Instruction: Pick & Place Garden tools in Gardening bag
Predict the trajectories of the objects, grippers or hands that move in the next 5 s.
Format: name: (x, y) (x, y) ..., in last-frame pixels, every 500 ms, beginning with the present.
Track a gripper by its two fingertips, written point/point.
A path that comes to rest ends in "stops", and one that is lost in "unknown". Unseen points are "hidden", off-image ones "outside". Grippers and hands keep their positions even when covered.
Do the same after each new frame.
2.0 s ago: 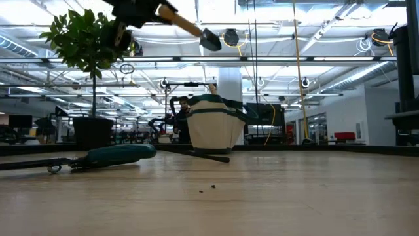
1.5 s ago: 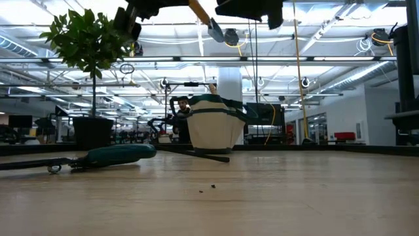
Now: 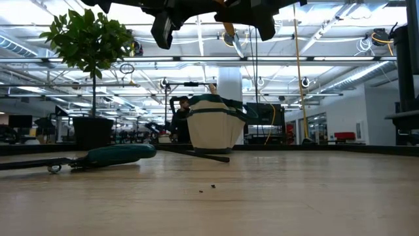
small trowel with wooden handle: (230, 29) (230, 31) (230, 39) (231, 41) (228, 43) (221, 47) (215, 50) (199, 68) (203, 80) (199, 91) hidden
robot's left gripper: (219, 7)/(220, 1) (219, 7)/outside (218, 12)/outside (217, 10)/outside (206, 1)/outside (185, 53)/(185, 34) (190, 65)/(191, 51) (184, 67)/(184, 54) (148, 62)/(147, 50) (132, 66)/(131, 54) (130, 69)/(129, 57)
robot's right gripper: (215, 17)/(216, 13) (215, 18)/(216, 14) (215, 20)/(217, 19) (218, 25)/(219, 23) (218, 25)/(220, 25) (212, 14)/(214, 17) (215, 32)/(217, 34) (196, 52)/(198, 52) (198, 66)/(200, 66) (194, 77)/(197, 77) (197, 83)/(203, 83)

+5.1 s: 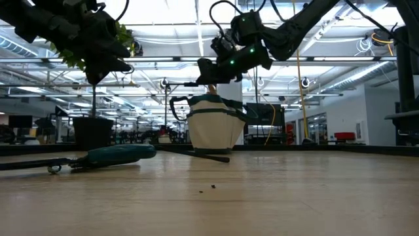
robot's left gripper: (130, 69)/(129, 57) (129, 71)/(128, 59) (118, 80)/(116, 67) (102, 71)/(100, 54) (30, 46)/(35, 19) outside outside outside outside outside outside
robot's right gripper: (199, 82)/(205, 82) (189, 33)/(193, 35) (184, 21)/(185, 24) (184, 10)/(185, 19) (192, 12)/(192, 23) (194, 16)/(193, 26) (192, 12)/(191, 23) (192, 12)/(191, 23) (192, 15)/(191, 25) (191, 17)/(191, 27) (191, 20)/(191, 29)

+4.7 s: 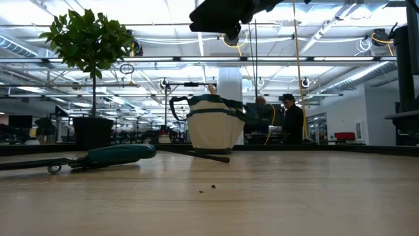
three-pronged hand rake with wooden handle: hidden hidden hidden hidden hidden hidden hidden hidden (73, 7) (135, 6) (156, 8)
robot's right gripper: (191, 19)/(191, 29) (191, 20)/(191, 29) (191, 20)/(191, 29) (191, 20)/(191, 29) (191, 20)/(191, 29) (191, 20)/(191, 29) (191, 20)/(191, 29) (188, 13)/(188, 23) outside outside outside

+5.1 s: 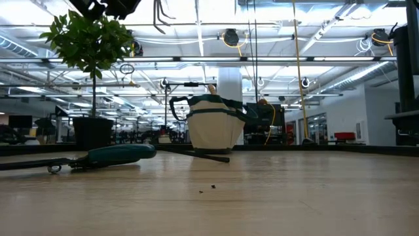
three-pronged hand rake with wooden handle: (160, 8) (164, 9) (166, 7) (166, 8) (166, 8) (167, 8) (168, 8) (177, 5) (178, 6) (180, 8) (181, 10)
robot's right gripper: outside outside (174, 7)/(173, 2) outside outside outside outside outside outside outside outside

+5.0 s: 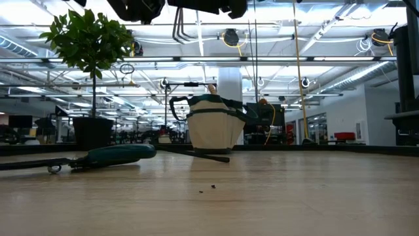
three-pronged hand rake with wooden handle: (181, 10) (183, 13) (185, 15) (187, 17) (192, 26) (195, 37) (197, 52) (198, 67) (200, 76) (202, 82) (202, 88)
robot's left gripper: outside outside outside outside outside (144, 21)/outside (142, 59)/(154, 17) (133, 77)/(145, 35) (136, 58)/(134, 16) (129, 81)/(130, 49) (130, 82)/(132, 51)
robot's right gripper: outside (171, 10)/(172, 9) (172, 12)/(172, 11) (174, 21)/(174, 21) (181, 40)/(181, 40) (192, 47)/(194, 47) (199, 56)/(200, 56) (193, 71)/(194, 71) (194, 81)/(196, 81) (197, 87)/(198, 87) (204, 98)/(206, 98)

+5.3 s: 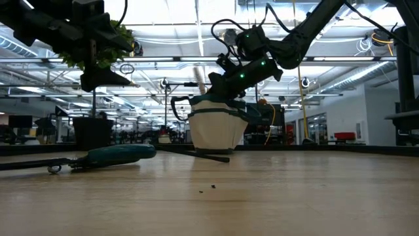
three-pronged hand rake with wooden handle: (202, 92) (194, 107) stops
robot's left gripper: (130, 82)/(132, 51) (130, 82)/(132, 51) (128, 85)/(131, 54) (129, 85)/(131, 56) (129, 85)/(131, 56) (129, 84)/(131, 56) (130, 85)/(133, 57) (130, 85)/(133, 57) (127, 82)/(124, 51) (112, 78)/(105, 38) (96, 73)/(90, 26)
robot's right gripper: (205, 99)/(208, 99) (204, 96)/(208, 97) (187, 63)/(192, 66) (187, 63)/(191, 65) (183, 91)/(189, 91) (185, 92)/(193, 92) (187, 98)/(194, 97) (189, 71)/(197, 72) (193, 55)/(190, 60) (179, 48)/(173, 51) (162, 84)/(155, 81)

